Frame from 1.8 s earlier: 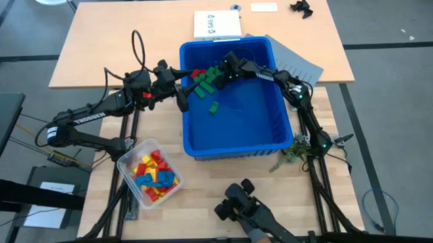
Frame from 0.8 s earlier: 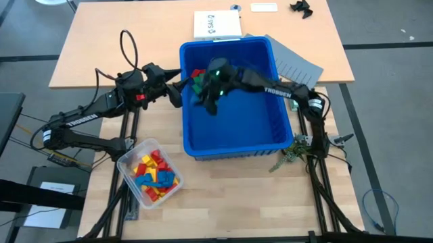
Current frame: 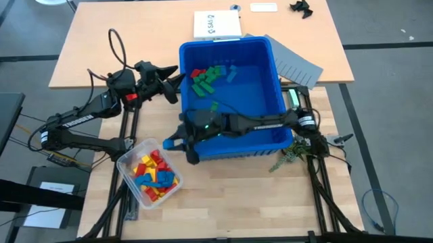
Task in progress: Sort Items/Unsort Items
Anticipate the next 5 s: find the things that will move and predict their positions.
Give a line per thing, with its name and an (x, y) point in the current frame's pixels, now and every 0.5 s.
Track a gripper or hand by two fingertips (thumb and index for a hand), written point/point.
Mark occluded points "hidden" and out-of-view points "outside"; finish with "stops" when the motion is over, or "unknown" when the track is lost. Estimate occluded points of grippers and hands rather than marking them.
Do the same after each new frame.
small blue block: (168, 144) (161, 152) hidden (169, 108) (169, 108) (169, 108) (169, 108) hidden hidden hidden hidden
robot's left gripper: (178, 67)/(185, 73) (180, 71)/(186, 78) (181, 73)/(187, 80) (179, 73)/(185, 80) (176, 74)/(184, 82) (157, 76)/(167, 81) (157, 89)/(165, 95) (162, 103)/(168, 110) (168, 104)/(173, 112) (168, 105)/(171, 109) (159, 92)/(163, 95)
robot's right gripper: (169, 148)/(167, 141) (161, 156)/(160, 149) (160, 152)/(159, 139) (182, 132)/(181, 119) (213, 113)/(213, 100) (223, 96)/(224, 85) (225, 100)/(226, 89) stops

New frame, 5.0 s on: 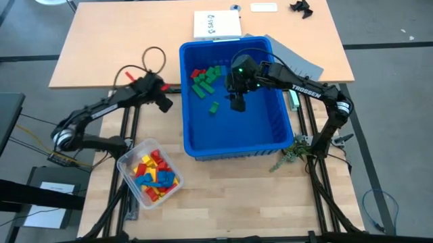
small blue block: hidden (169, 108) (165, 140) hidden hidden (147, 172) stops
gloved human hand: outside outside outside outside outside outside outside outside (254, 215)/(261, 204) (258, 218)/(265, 207) (263, 216)/(266, 203)
robot's left gripper: (159, 92)/(163, 95) (169, 101)/(172, 105) (170, 139)/(171, 143) (150, 158)/(152, 162) (149, 158)/(154, 165) (158, 137)/(163, 145) (166, 114)/(172, 122) (166, 109)/(173, 117) stops
robot's right gripper: (225, 98)/(226, 88) (225, 98)/(226, 88) (225, 98)/(226, 89) (225, 98)/(226, 89) (225, 98)/(226, 89) (223, 95)/(224, 87) (224, 75)/(230, 66) (226, 71)/(233, 66) (229, 73)/(236, 68) (235, 86)/(240, 81) (239, 93)/(239, 84)

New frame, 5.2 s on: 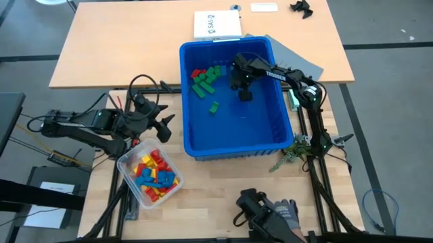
long blue block: hidden hidden hidden hidden hidden hidden hidden (194, 113) (172, 137) (164, 152) (162, 164)
gloved human hand: (264, 213)/(265, 198) (267, 215)/(268, 200) (268, 219)/(271, 204) (272, 222)/(277, 208) (274, 223)/(281, 210) (272, 223)/(279, 209) outside outside outside outside outside
robot's left gripper: (168, 106)/(175, 115) (168, 106)/(175, 115) (169, 106)/(175, 115) (169, 106)/(175, 115) (170, 107)/(176, 116) (171, 110)/(177, 118) (170, 103)/(177, 112) (160, 88)/(169, 96) (159, 85)/(168, 92) stops
robot's right gripper: (239, 94)/(237, 85) (241, 97)/(239, 89) (241, 94)/(241, 92) (242, 87)/(242, 86) (246, 96)/(249, 86) (247, 95)/(248, 91) (233, 92)/(233, 87) (197, 116)/(196, 111) (169, 147)/(167, 140) (164, 150)/(163, 143) (158, 167)/(156, 159)

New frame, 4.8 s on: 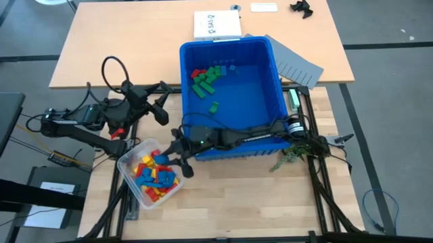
long blue block: (161, 159) (162, 172) (163, 177) stops
gloved human hand: outside outside outside (260, 234)/(269, 221) (257, 217)/(266, 206) (254, 208)/(262, 197) (256, 208)/(263, 198) (258, 211)/(265, 200) (260, 219)/(267, 206) (264, 227)/(272, 214) (264, 223)/(272, 210)
robot's right gripper: (161, 163)/(160, 156) (159, 171)/(156, 158) (191, 121)/(190, 107) (225, 71)/(230, 60) (232, 68)/(240, 61) (232, 71)/(241, 66) (236, 78)/(244, 72) (235, 75)/(238, 72) (235, 83)/(235, 83) (233, 88)/(233, 88) (232, 77)/(232, 76)

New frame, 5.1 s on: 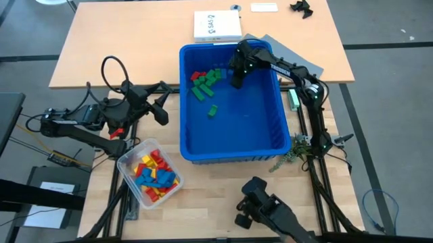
small blue block: hidden hidden hidden hidden hidden hidden (187, 126) (167, 150) (161, 162) (166, 168) (166, 169)
gloved human hand: (264, 222)/(271, 209) (255, 217)/(264, 205) (251, 213)/(259, 202) (252, 216)/(260, 205) (254, 220)/(262, 209) outside outside outside outside outside outside
robot's right gripper: (233, 79)/(234, 77) (230, 77)/(236, 69) (229, 76)/(235, 71) (231, 77)/(235, 74) (228, 82)/(231, 79) (204, 99)/(206, 95) (183, 129)/(183, 123) (162, 154)/(161, 147) (159, 159)/(156, 146) (187, 115)/(187, 102) (212, 82)/(216, 73)

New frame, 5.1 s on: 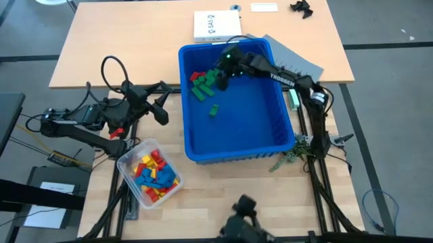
gloved human hand: outside (244, 226)/(254, 215) (241, 221)/(251, 210) (241, 215)/(250, 205) (243, 217)/(252, 207) (246, 224)/(255, 214) (249, 231)/(258, 220) (249, 236)/(257, 225) (247, 237)/(255, 226) outside outside
robot's right gripper: (216, 78)/(221, 70) (222, 69)/(229, 65) (226, 64)/(226, 64) (221, 66)/(222, 66) (223, 73)/(223, 73) (229, 80)/(229, 80) (236, 82)/(237, 81) (233, 80)/(236, 77) (227, 81)/(236, 76) (229, 86)/(237, 82) (229, 90)/(235, 87)

